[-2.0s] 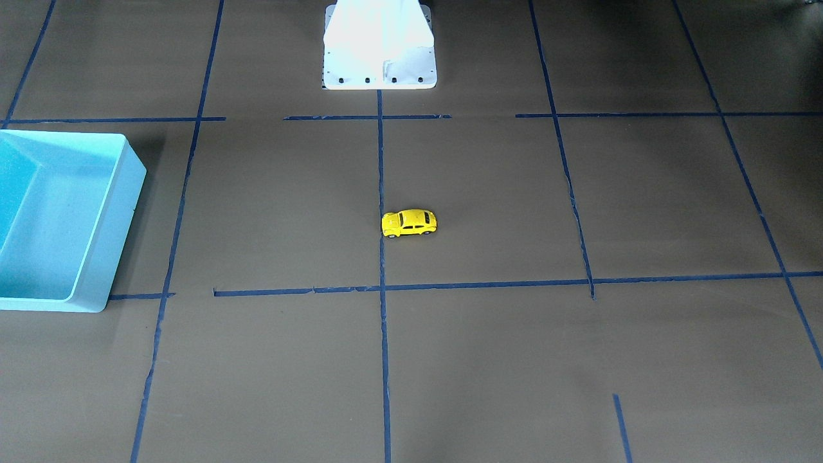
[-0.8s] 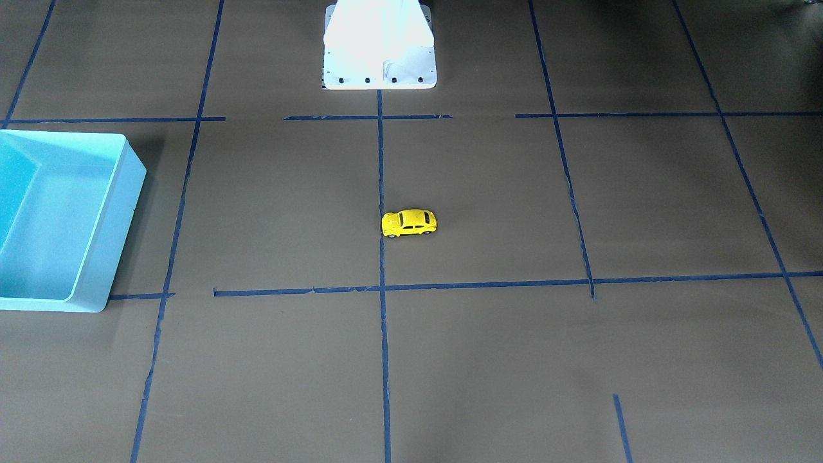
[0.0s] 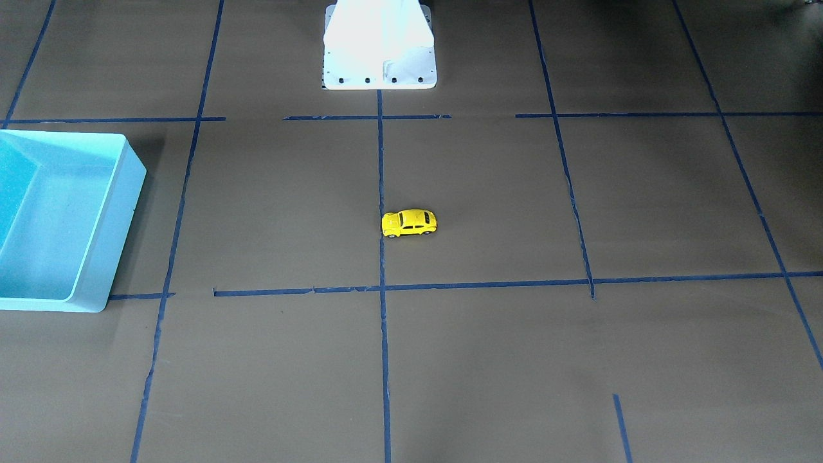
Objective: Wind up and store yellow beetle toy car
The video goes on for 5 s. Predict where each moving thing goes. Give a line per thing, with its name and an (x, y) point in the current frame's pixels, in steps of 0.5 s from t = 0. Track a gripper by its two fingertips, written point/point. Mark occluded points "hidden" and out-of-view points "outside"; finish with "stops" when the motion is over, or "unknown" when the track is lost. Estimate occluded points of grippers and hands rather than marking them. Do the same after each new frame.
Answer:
robot's left gripper: outside (810, 211)/(754, 192) (644, 226)/(599, 189) (502, 207)/(477, 162) (414, 203)/(394, 155) (384, 207)/(370, 161) (383, 210)/(378, 167) (384, 234)/(383, 193) (385, 245)/(383, 205) (395, 246)/(392, 207) (399, 245)/(396, 210)

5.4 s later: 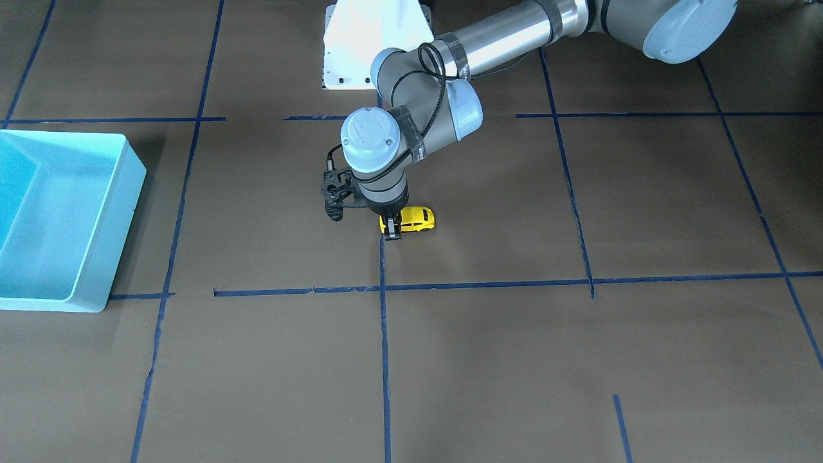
yellow beetle toy car: (408, 220) (385, 222) (362, 224) (365, 226) (369, 228) (375, 231) (382, 232) (387, 229) (394, 228) (401, 229) (409, 230)
robot's left gripper: (395, 236)/(393, 214) (373, 232)/(372, 209) (347, 237)/(348, 214) (348, 239)/(348, 216) (354, 242)/(355, 219) (363, 245)/(363, 222) (369, 245)/(369, 223) (374, 244)/(374, 222) (381, 242)/(381, 220) (388, 244)/(388, 222) (396, 244)/(396, 223)

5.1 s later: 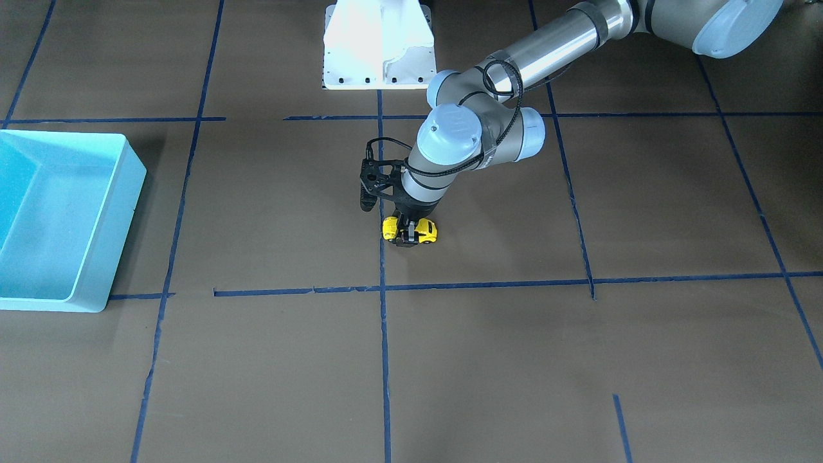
yellow beetle toy car: (410, 230) (416, 229) (422, 228) (429, 226) (437, 224) (448, 221) (457, 219) (464, 219) (439, 216) (303, 209) (212, 207)
robot's left gripper: (397, 244)/(396, 223) (402, 244)/(401, 222) (409, 243)/(408, 221) (415, 241)/(415, 219) (423, 238)/(423, 216) (434, 236)/(434, 214) (445, 233)/(445, 211) (451, 233)/(450, 211) (454, 239)/(454, 204) (459, 245)/(460, 205) (501, 266)/(494, 223)

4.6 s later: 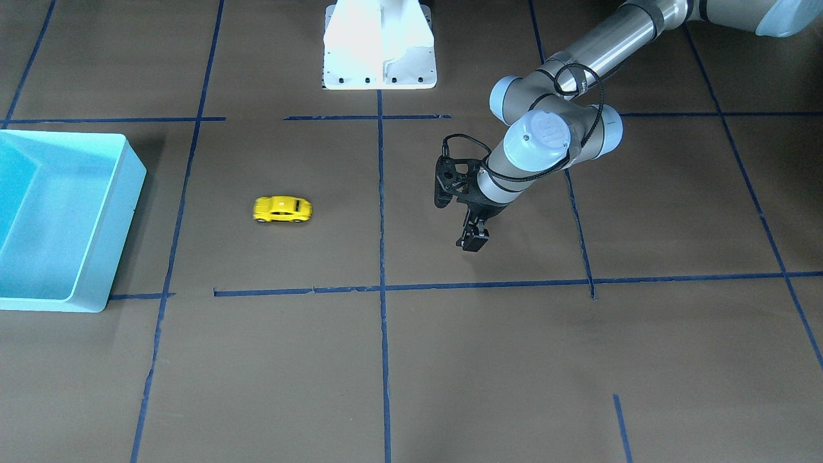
yellow beetle toy car: (282, 208) (201, 206) (172, 206) stops
robot's left gripper: (461, 247)/(461, 207) (509, 269)/(501, 226) (602, 290)/(578, 244) (764, 282)/(717, 241) outside/(816, 233) outside outside stops
robot's right gripper: outside outside outside outside outside outside outside (10, 169)/outside (116, 142)/(68, 180) (158, 147)/(128, 187) (153, 167)/(139, 207)

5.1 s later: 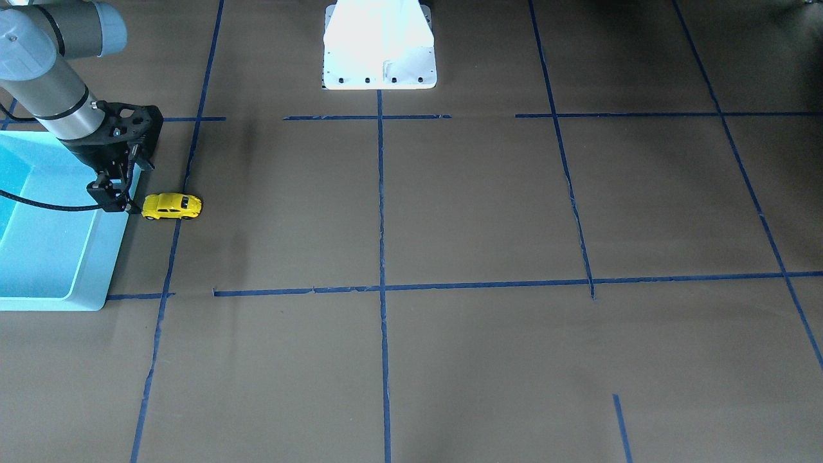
yellow beetle toy car: (172, 206) (172, 206) (172, 206) (172, 206) (172, 205) (173, 202) (173, 199) (155, 187) (114, 172) (53, 181) (31, 199)
robot's right gripper: (152, 171)/(139, 211) (158, 179)/(150, 218) (164, 179)/(157, 218) (170, 182)/(165, 220) (172, 186)/(167, 224) (177, 192)/(174, 220) (184, 189)/(182, 204) (171, 176)/(166, 193) (121, 157)/(112, 176) (53, 166)/(44, 185) (25, 182)/(17, 200)

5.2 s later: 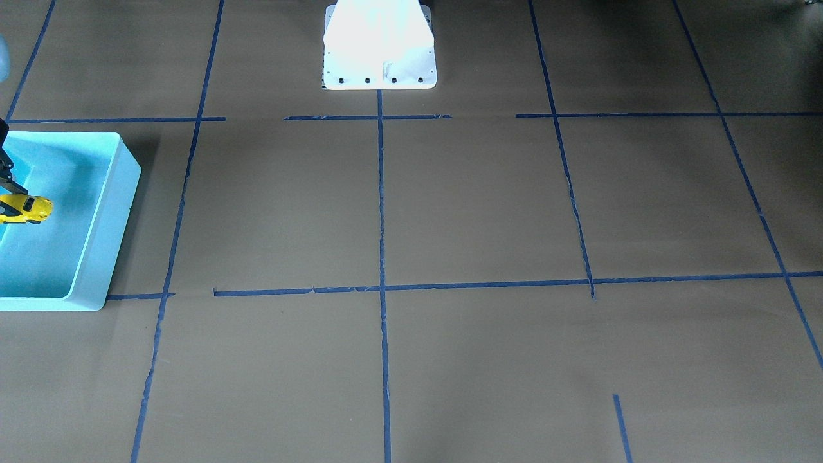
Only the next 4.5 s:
yellow beetle toy car: (21, 208) (35, 208) (50, 208) (62, 209) stops
robot's right gripper: (25, 196)/(18, 215) (60, 206)/(53, 223) (64, 202)/(58, 218) (67, 198)/(60, 216) (67, 184)/(53, 224) (55, 178)/(36, 220) outside outside outside outside

